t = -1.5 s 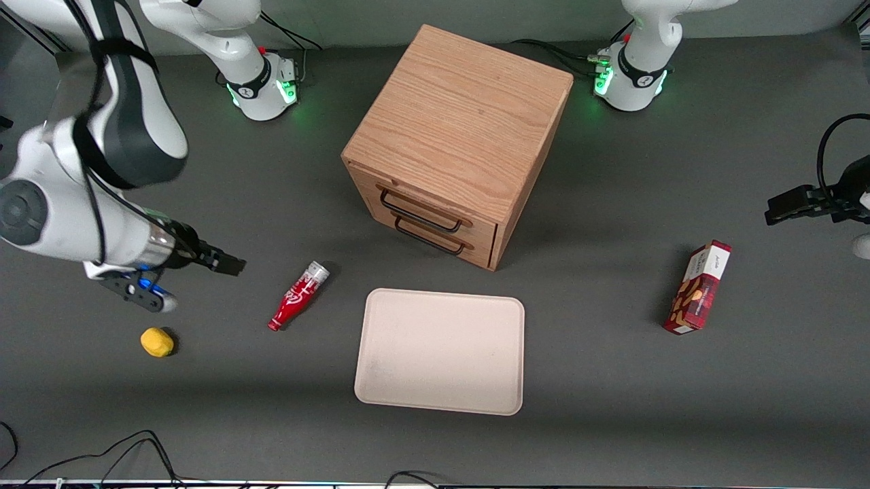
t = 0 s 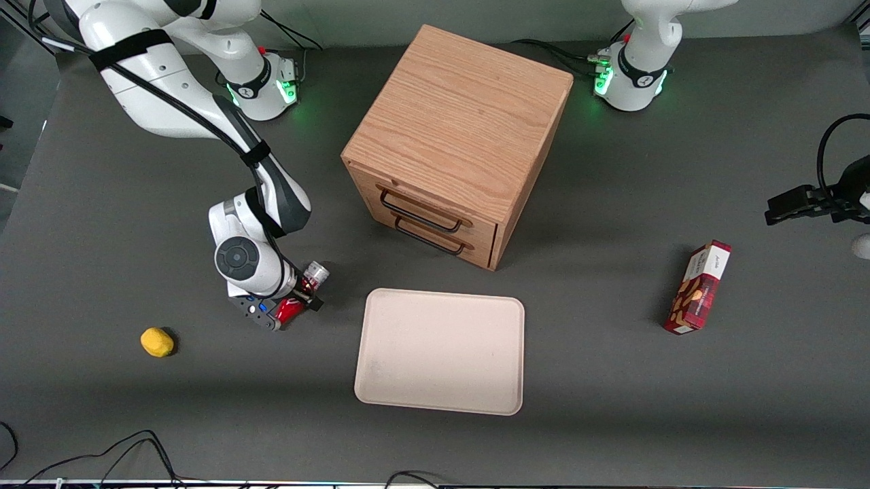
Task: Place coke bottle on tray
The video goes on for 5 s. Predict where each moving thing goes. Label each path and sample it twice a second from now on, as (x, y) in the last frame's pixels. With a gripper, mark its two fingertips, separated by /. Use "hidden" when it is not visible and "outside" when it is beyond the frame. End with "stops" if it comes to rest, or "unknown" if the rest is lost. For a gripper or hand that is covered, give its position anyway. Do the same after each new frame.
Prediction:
red coke bottle: (299, 295) (299, 295) (299, 295) (294, 295) (289, 295) (273, 287) (225, 261) (216, 265) (295, 306) (355, 337) (369, 344)
gripper: (289, 281)/(316, 302) (291, 284)/(317, 305) (292, 284)/(317, 305) (297, 290)/(312, 302) (296, 291)/(311, 303) (272, 282)/(289, 295) (218, 250)/(239, 264) (195, 250)/(218, 263) (285, 300)/(309, 310) (350, 333)/(371, 340) (363, 337)/(384, 340)

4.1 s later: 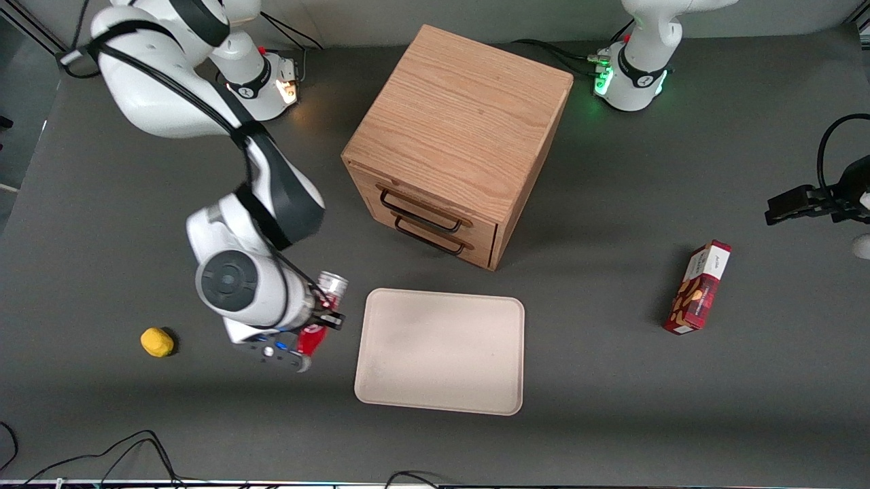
red coke bottle: (321, 314) (364, 344) (370, 344) stops
gripper: (311, 311)/(334, 320) (357, 337)/(378, 342) (363, 337)/(385, 339) (365, 335)/(386, 336) (362, 337)/(383, 338) (357, 339)/(386, 340) (353, 338)/(390, 340) (341, 337)/(379, 339) (261, 313)/(303, 320) (176, 268)/(221, 274) (142, 219)/(191, 223)

